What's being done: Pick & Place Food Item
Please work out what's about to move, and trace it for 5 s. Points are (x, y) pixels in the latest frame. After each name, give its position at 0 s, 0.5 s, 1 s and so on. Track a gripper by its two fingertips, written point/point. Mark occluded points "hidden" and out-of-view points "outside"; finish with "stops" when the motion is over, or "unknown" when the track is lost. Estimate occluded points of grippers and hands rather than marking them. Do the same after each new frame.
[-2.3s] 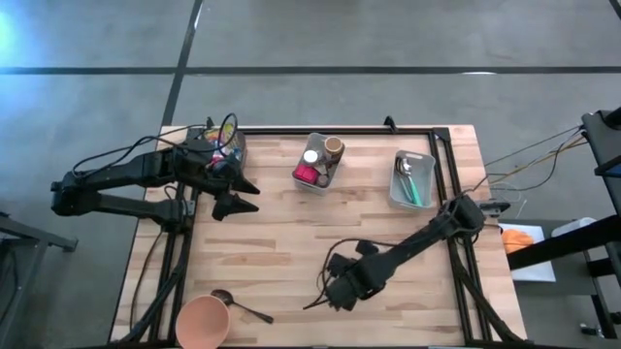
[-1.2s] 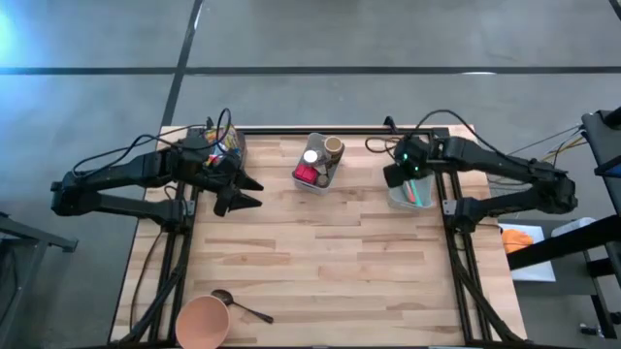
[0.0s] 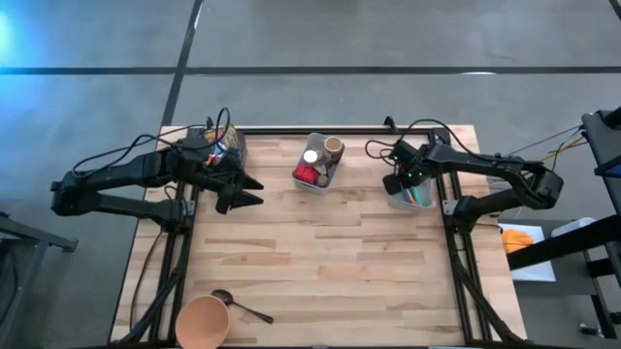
robot's left gripper: (264, 188)/(263, 202) (264, 189)/(263, 202) (263, 192)/(262, 204) (270, 190)/(269, 202) (263, 205)/(261, 220) (248, 247)/(241, 262) (245, 275)/(236, 291) (253, 297)/(247, 314) (252, 300)/(249, 317) (247, 299)/(243, 316) (248, 300)/(244, 314)
robot's right gripper: (403, 183)/(403, 183) (404, 184)/(404, 184) (399, 188)/(404, 186) (393, 187)/(404, 182) (391, 187)/(401, 181) (388, 189)/(398, 184) (386, 197)/(397, 192) (385, 204)/(396, 198) (386, 210)/(395, 203) (386, 215)/(395, 207) (386, 216)/(395, 207)

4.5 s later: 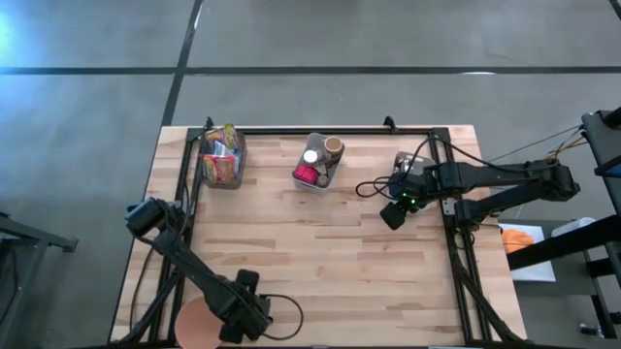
dark metal spoon: hidden hidden hidden (243, 307) (266, 288) (294, 273) (311, 263) (307, 265) (300, 273) stops
robot's left gripper: (247, 299)/(243, 316) (248, 300)/(244, 314) (248, 307)/(247, 308) (254, 303)/(254, 303) (269, 289)/(269, 289) (309, 270)/(309, 270) (320, 257)/(320, 257) (318, 258)/(318, 258) (314, 265)/(314, 265) (308, 272)/(308, 272) (308, 272)/(308, 272)
robot's right gripper: (386, 215)/(395, 207) (386, 216)/(395, 207) (386, 216)/(395, 207) (386, 216)/(395, 207) (384, 216)/(391, 206) (379, 234)/(378, 217) (370, 243)/(366, 224) (345, 254)/(339, 237) (337, 268)/(328, 253) (335, 264)/(327, 249) (331, 256)/(331, 255)

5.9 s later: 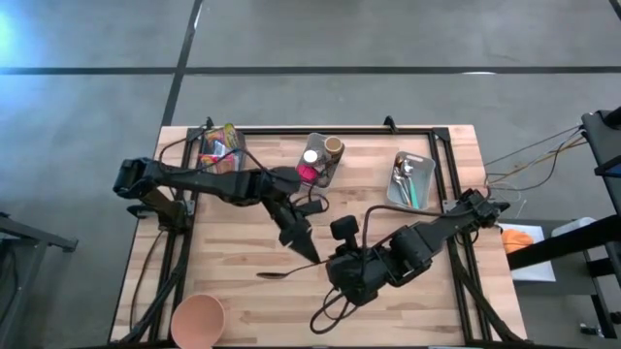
dark metal spoon: (293, 270) (347, 212) (393, 166) (400, 171) (405, 176) stops
robot's left gripper: (318, 261)/(318, 264) (296, 217)/(290, 226) (255, 188)/(255, 201) (260, 202)/(261, 215) stops
robot's right gripper: (331, 257)/(331, 257) (342, 240)/(342, 240) (379, 178)/(379, 178) (416, 177)/(416, 177) (424, 201)/(424, 201) (418, 203)/(418, 203) (417, 206)/(417, 206) (417, 208)/(417, 208) (417, 207)/(417, 207) (414, 208)/(419, 205) (411, 208)/(421, 201)

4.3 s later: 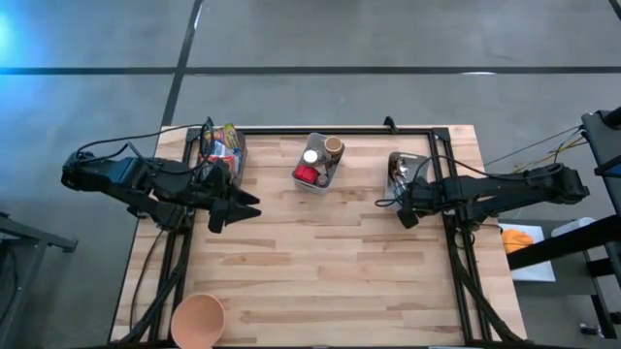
robot's left gripper: (261, 201)/(262, 213) (261, 200)/(262, 211) (261, 200)/(262, 211) (261, 200)/(262, 211) (260, 198)/(263, 208) (259, 196)/(263, 206) (259, 196)/(263, 206) (259, 197)/(263, 206) (259, 197)/(263, 207) (262, 193)/(264, 205) (259, 187)/(260, 203)
robot's right gripper: (416, 207)/(417, 206) (412, 209)/(421, 203) (411, 207)/(421, 201) (411, 203)/(420, 195) (409, 197)/(417, 191) (415, 204)/(415, 204) (415, 210)/(415, 210) (414, 211)/(414, 211) (412, 205)/(412, 205) (401, 201)/(401, 201) (410, 175)/(410, 175)

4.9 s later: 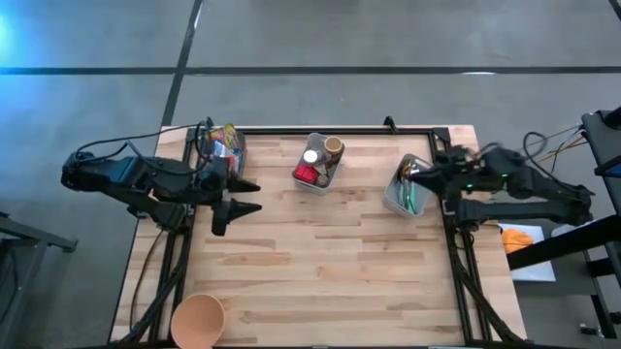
robot's left gripper: (261, 189)/(262, 207) (254, 191)/(253, 210) (244, 186)/(245, 202) (239, 193)/(239, 208) (239, 194)/(240, 209) (239, 196)/(240, 210) (246, 204)/(247, 219) stops
robot's right gripper: (405, 179)/(405, 179) (425, 198)/(425, 198) (414, 186)/(414, 186) (401, 202)/(401, 202) (404, 205)/(403, 205) (402, 210)/(402, 210) (403, 211)/(403, 211) (399, 215)/(399, 215) (393, 212)/(393, 212) (393, 219)/(393, 219) (393, 219)/(393, 219)

